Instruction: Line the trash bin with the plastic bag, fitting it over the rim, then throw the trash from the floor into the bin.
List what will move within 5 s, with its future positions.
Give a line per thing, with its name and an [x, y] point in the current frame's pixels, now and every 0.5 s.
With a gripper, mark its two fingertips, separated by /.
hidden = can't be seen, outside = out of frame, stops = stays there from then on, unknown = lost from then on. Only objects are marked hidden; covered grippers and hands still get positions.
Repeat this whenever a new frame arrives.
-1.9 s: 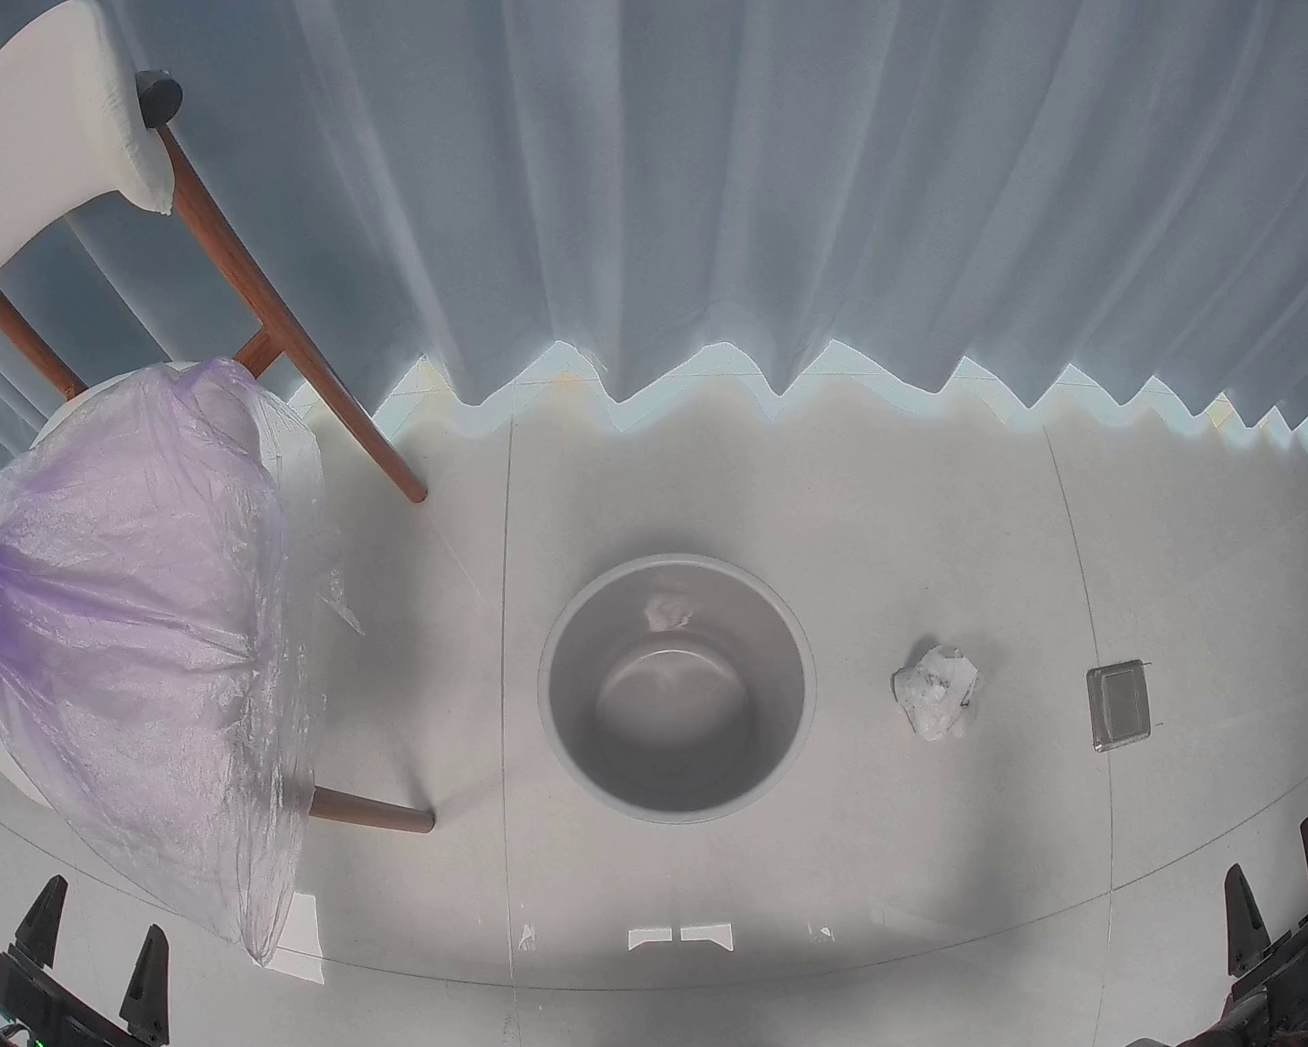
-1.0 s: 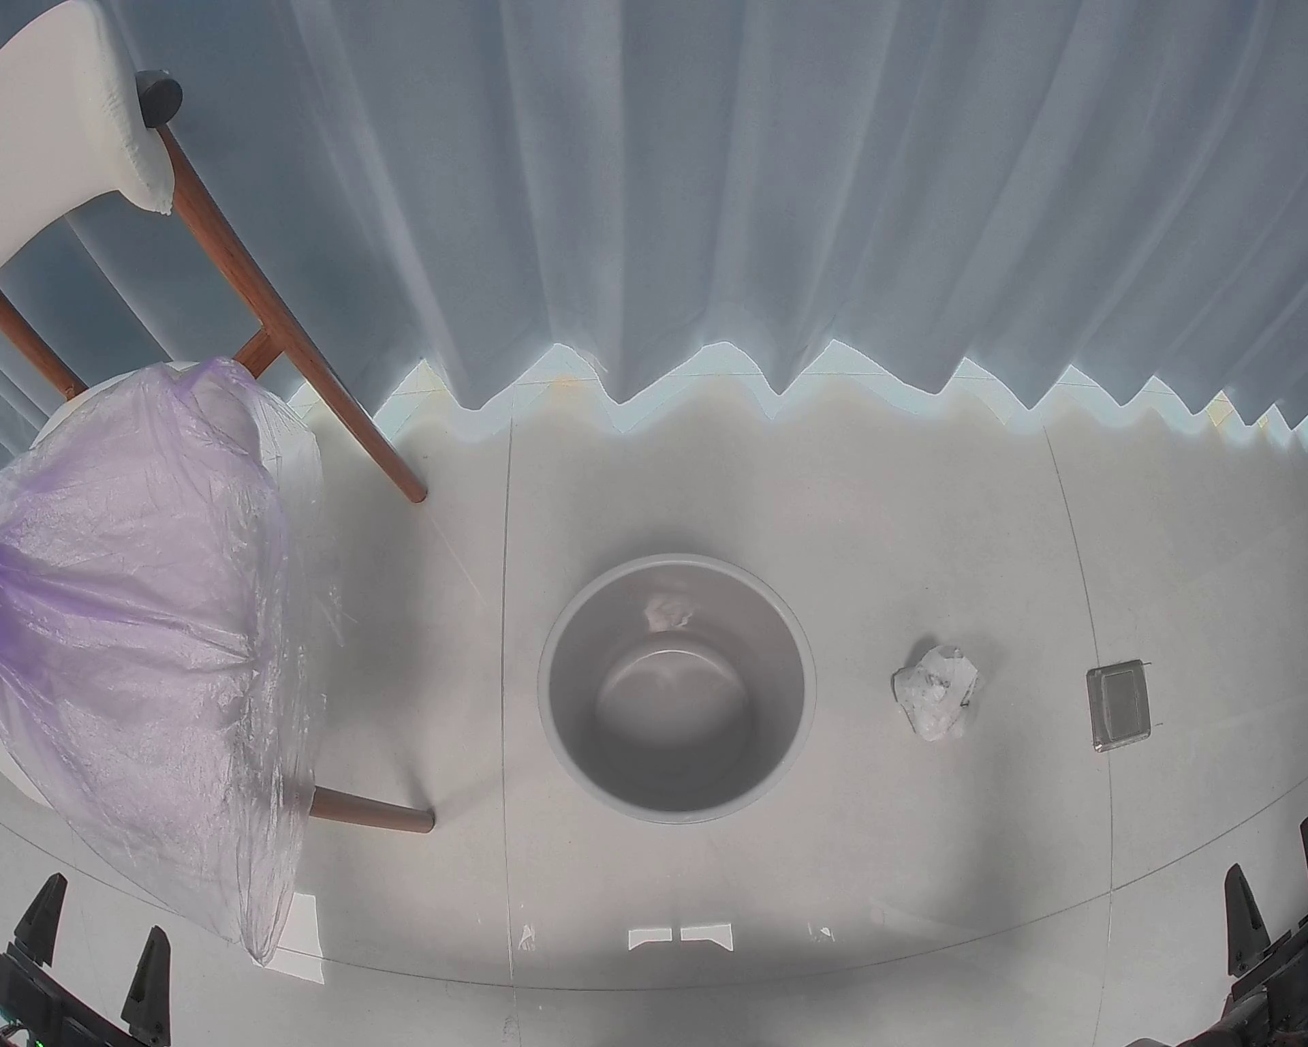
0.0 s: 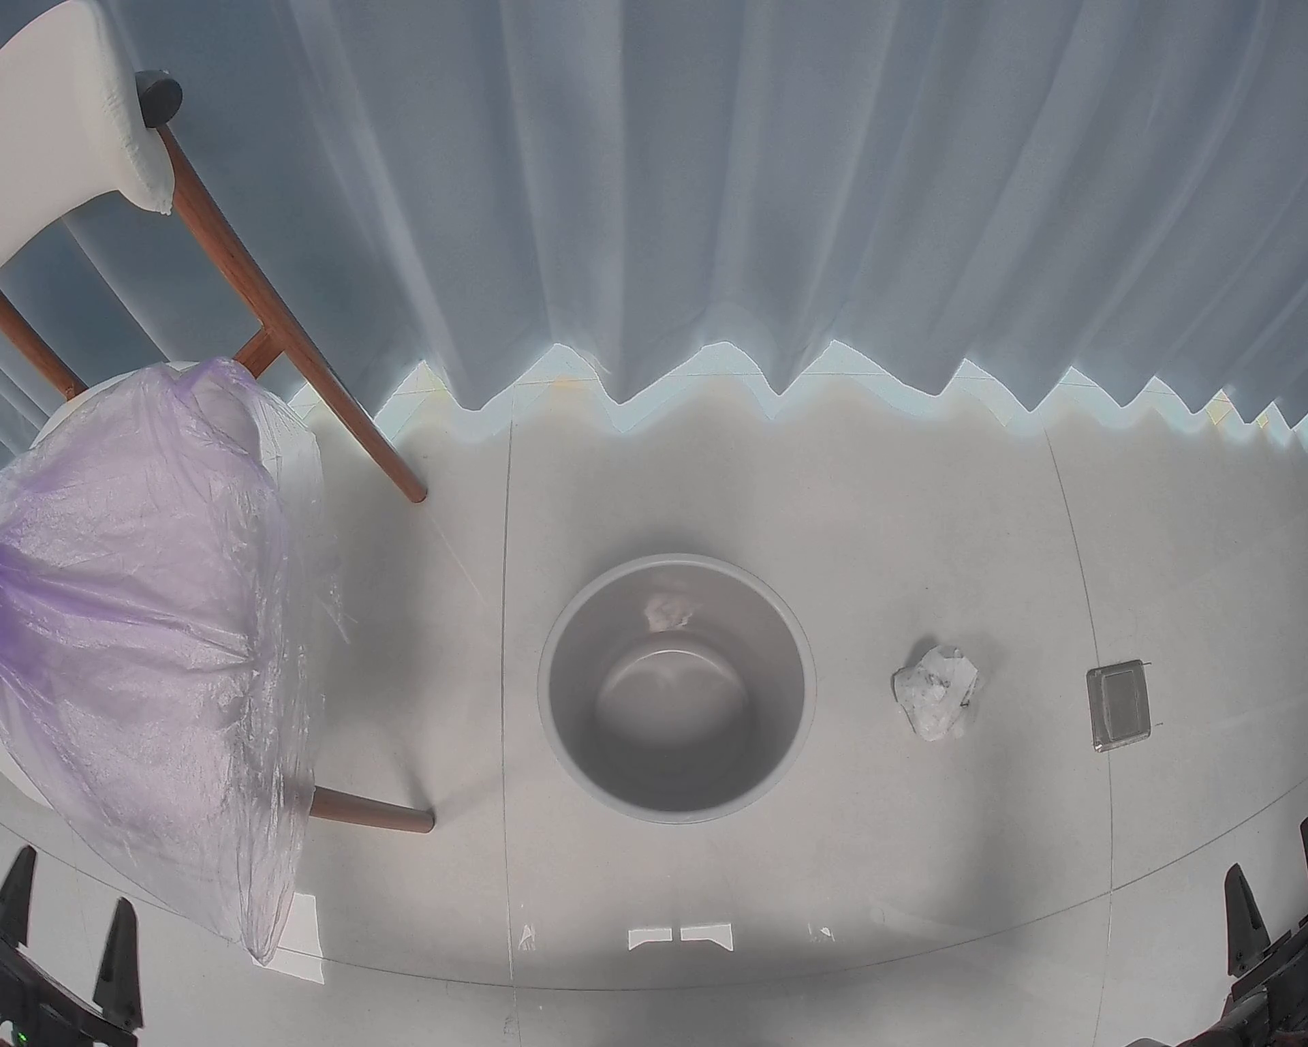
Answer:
robot's left gripper: [35, 852]/[128, 907] outside/[72, 868] outside/[73, 888] outside/[62, 856] [107, 726]/[160, 937] [213, 664]/[268, 841] [235, 611]/[332, 722] [146, 577]/[262, 666] [53, 513]/[160, 630] [90, 488]/[231, 574] [206, 544]/[332, 632]

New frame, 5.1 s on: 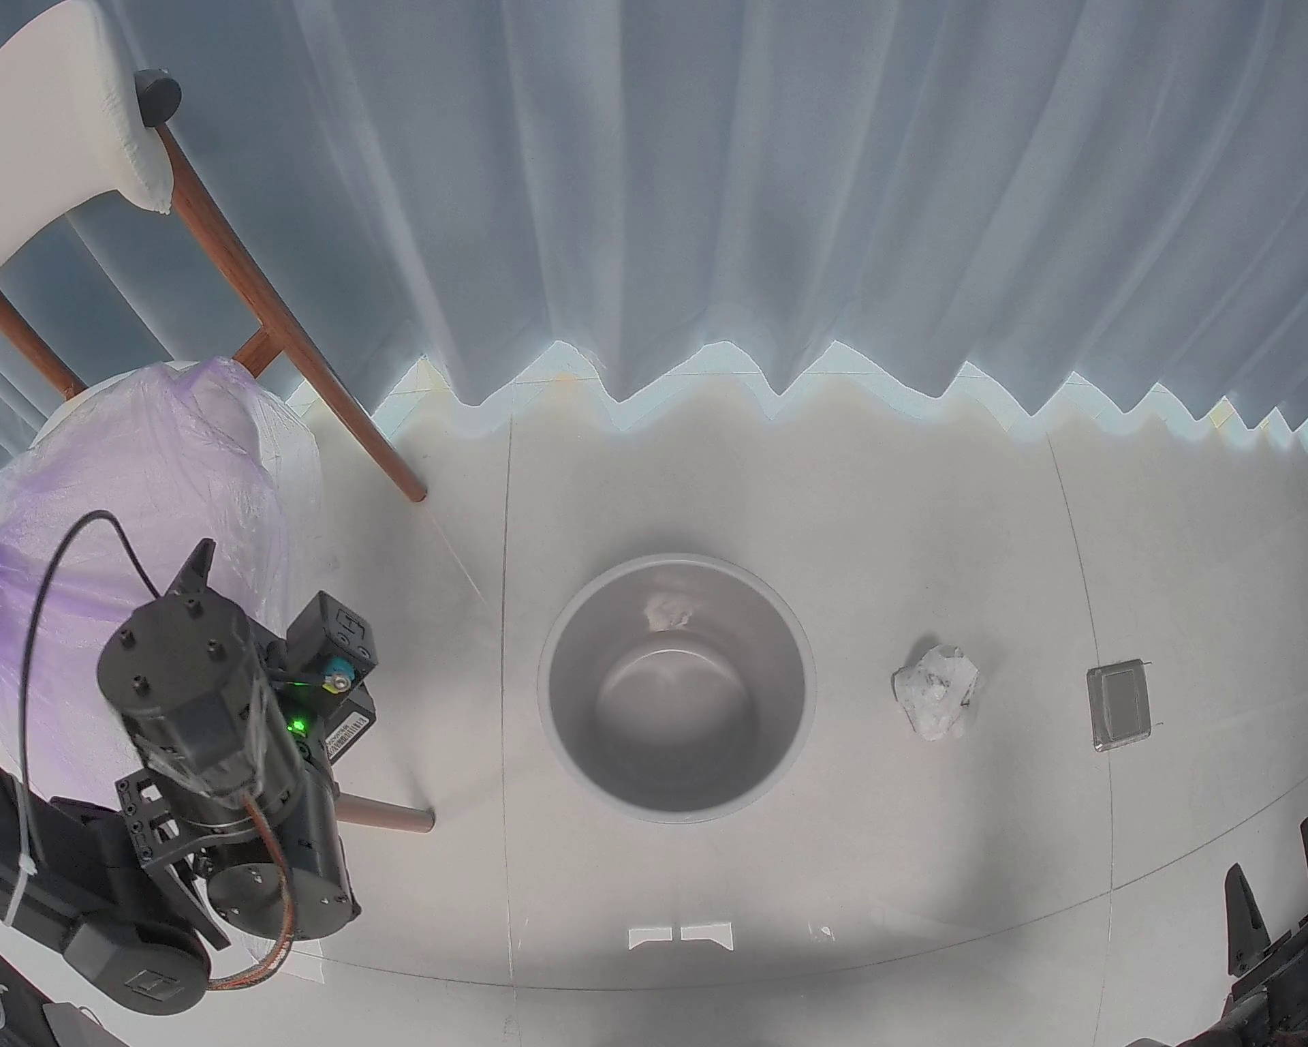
translucent purple plastic bag: [159, 630] [159, 630] [163, 626] [163, 624] [161, 622] [153, 611] [141, 597] [153, 597] [159, 609] [139, 621] [114, 624]
robot's left gripper: [211, 552]/[331, 639] [255, 565]/[359, 649] [281, 582]/[369, 664] [254, 562]/[336, 648] [254, 579]/[292, 616] [240, 564]/[245, 568] [199, 523]/[205, 526] [236, 525]/[242, 529] [229, 525]/[236, 529] [145, 589]/[152, 593] [60, 619]/[67, 623]

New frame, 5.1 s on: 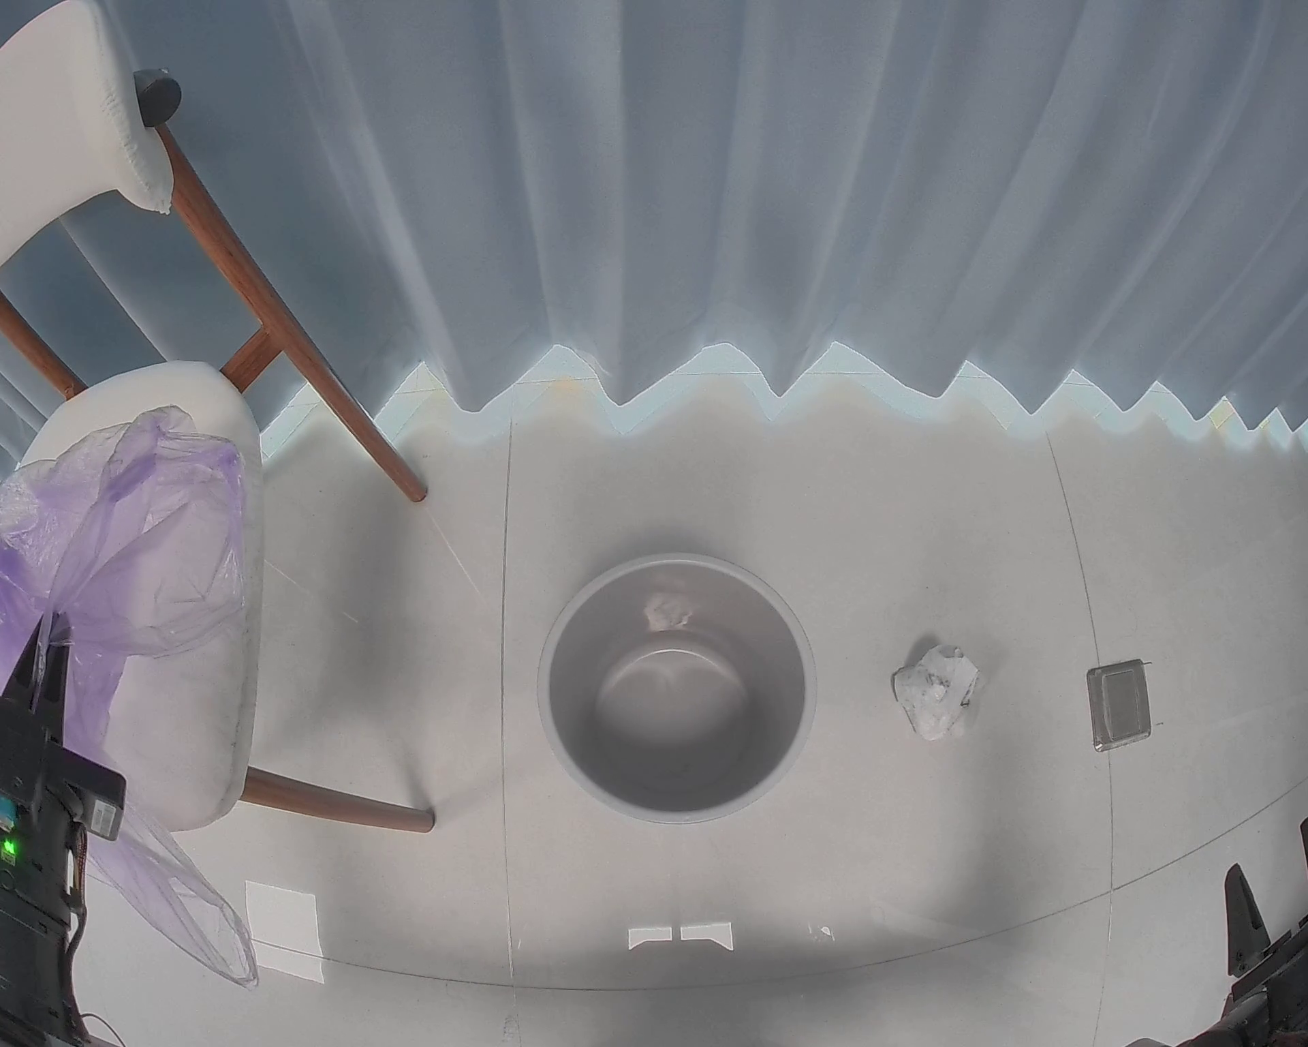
translucent purple plastic bag: [108, 624] [108, 630] [112, 643] [115, 655] [126, 665] [166, 685] [225, 717] [251, 732] [255, 726] [262, 716] [280, 716]
robot's left gripper: [55, 622]/[62, 626] [69, 638]/[76, 642] [65, 694]/[71, 699] [111, 709]/[118, 714] [155, 699]/[161, 704] [210, 752]/[215, 758] [249, 865]/[249, 874] [229, 899]/[227, 908] [228, 886]/[226, 895] [232, 866]/[228, 875] [308, 838]/[305, 844]

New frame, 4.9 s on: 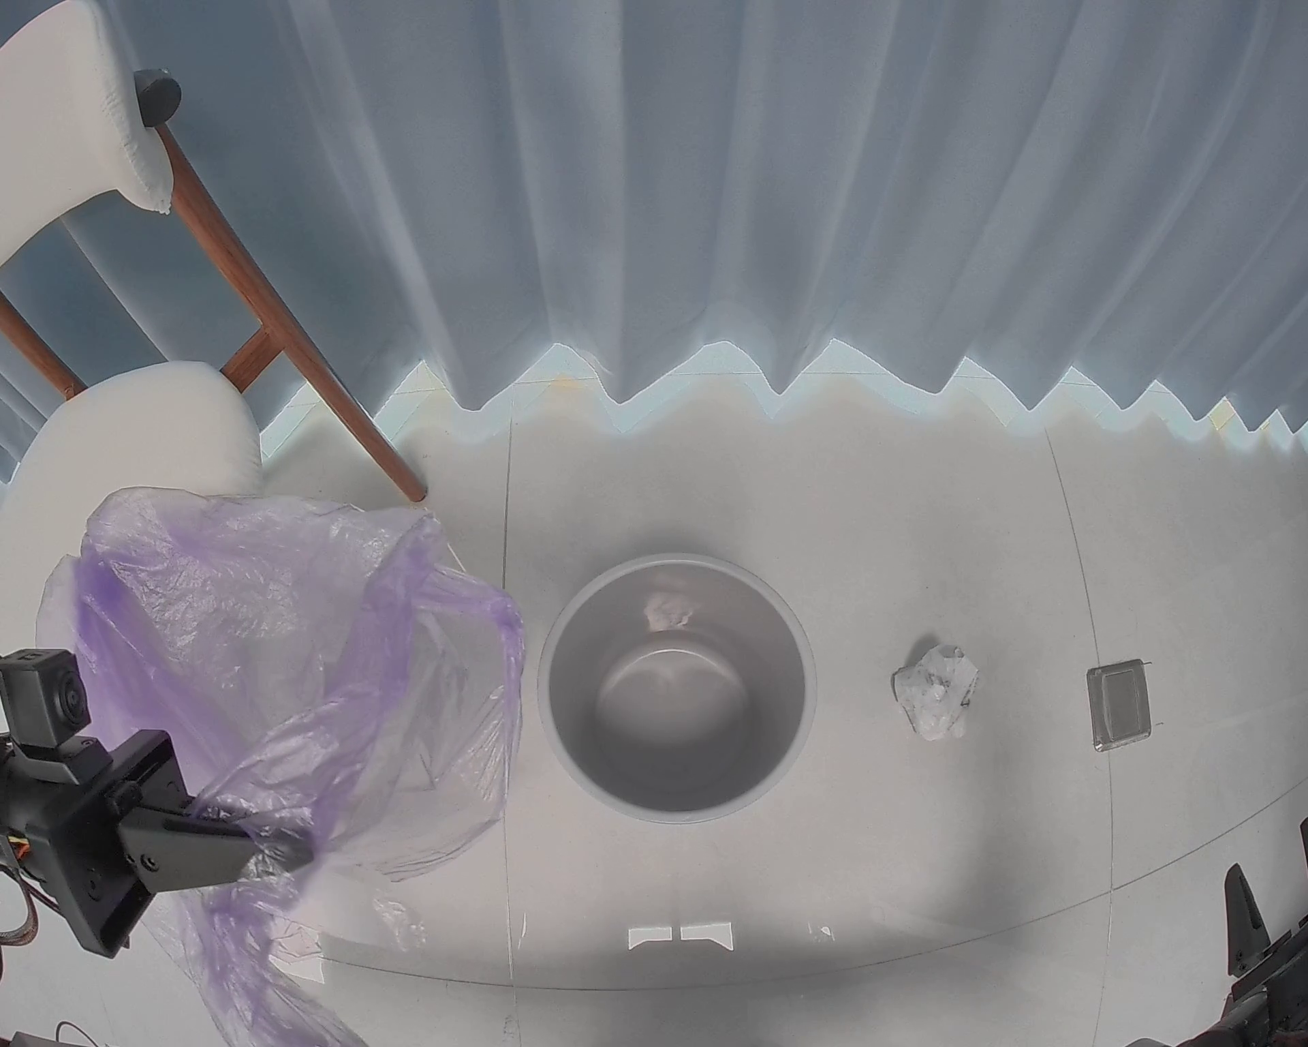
translucent purple plastic bag: [280, 716] [278, 716] [284, 726] [328, 697] [394, 684] [466, 674] [503, 683] [541, 721] [652, 755] [773, 753] [705, 746]
robot's left gripper: [301, 843]/[297, 850] [284, 840]/[279, 847] [288, 898]/[283, 905] [349, 807]/[342, 814] [518, 710]/[515, 718] [661, 614]/[659, 618] [681, 626]/[680, 631] [707, 752]/[705, 760] [818, 894]/[815, 905] [766, 806]/[764, 817] [670, 638]/[670, 642]

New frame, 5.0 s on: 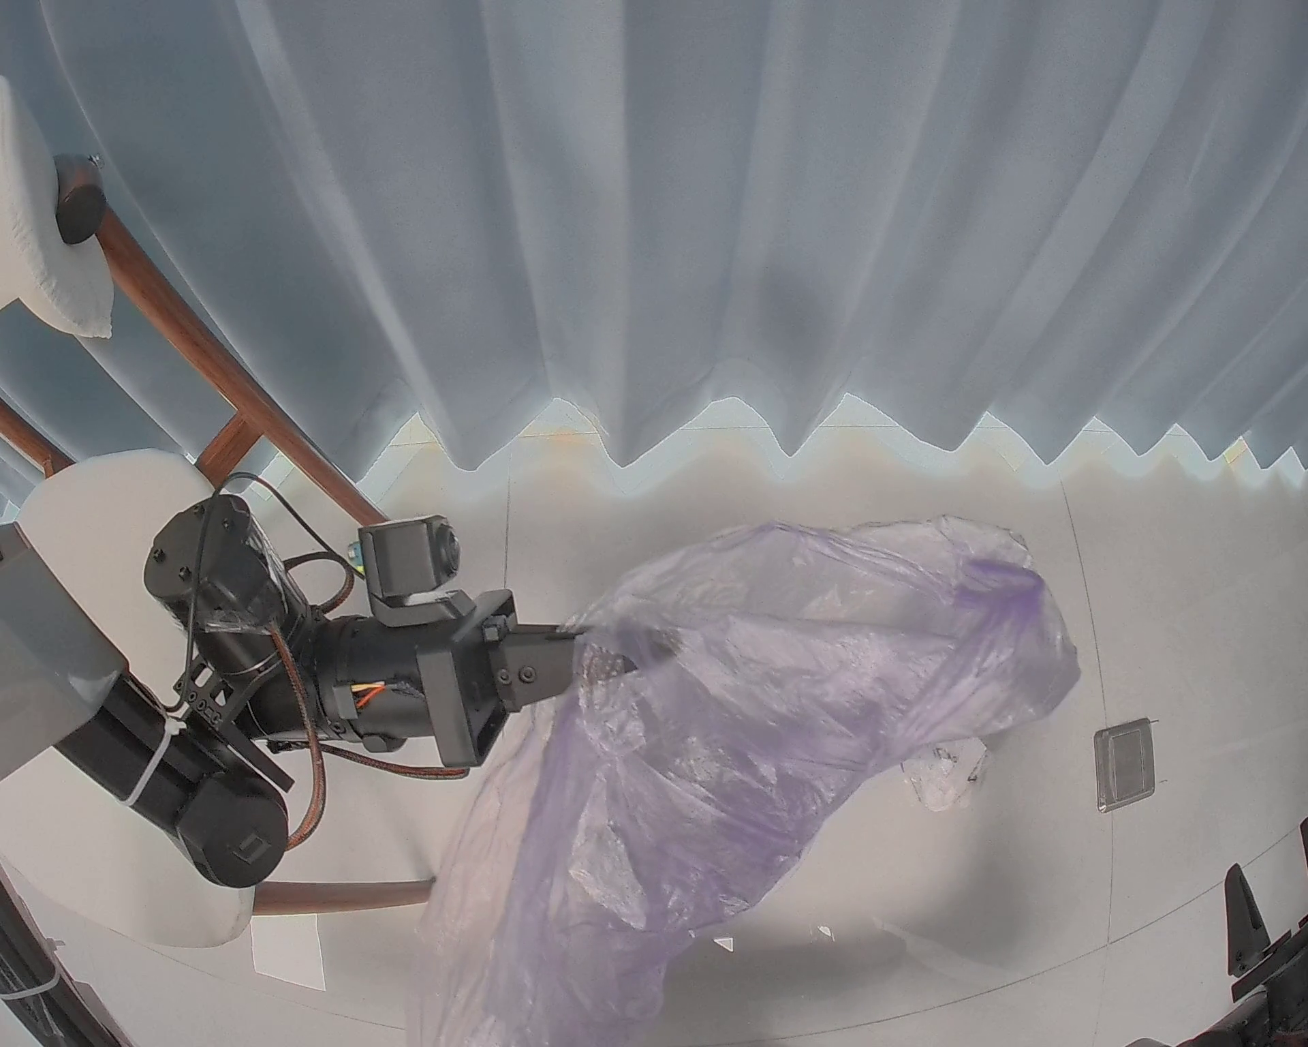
translucent purple plastic bag: [705, 746] [650, 699] [616, 670] [557, 660] [521, 669] [585, 720] [599, 765] [605, 781] [608, 775] [631, 787] [655, 799]
robot's left gripper: [670, 638]/[670, 642] [591, 559]/[591, 562] [547, 525]/[545, 527] [496, 577]/[492, 580] [490, 625]/[486, 628] [533, 758]/[527, 764] [543, 817]/[537, 824] [581, 767]/[578, 772] [601, 769]/[599, 774] [636, 790]/[635, 795] [662, 809]/[662, 813]

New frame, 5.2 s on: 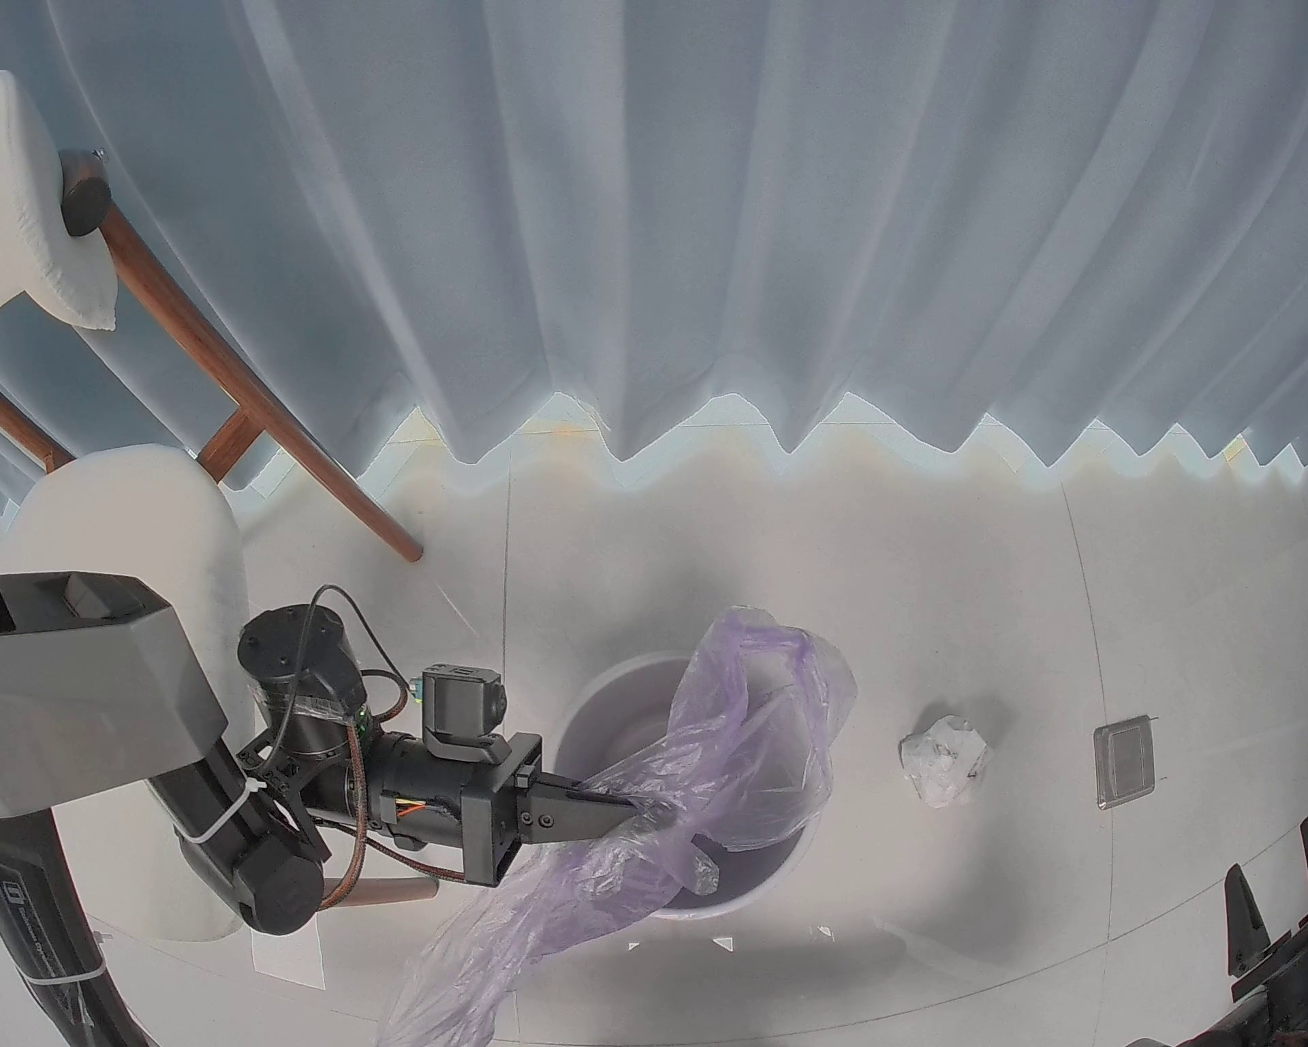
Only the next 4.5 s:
translucent purple plastic bag: [664, 804] [671, 812] [679, 820] [681, 806] [689, 808] [696, 806] [702, 802] stops
robot's left gripper: [669, 813]/[669, 816] [676, 825]/[676, 829] [680, 834]/[679, 838] [713, 772]/[715, 776] [735, 803]/[737, 808] [740, 820]/[742, 826] stops
robot's right gripper: [1235, 871]/[1303, 830] [1235, 871]/[1303, 829] [1235, 871]/[1303, 830] [1235, 872]/[1304, 829] [1237, 870]/[1303, 830] outside outside [1104, 609]/[1140, 675] [929, 712]/[1002, 748] [840, 712]/[931, 744]

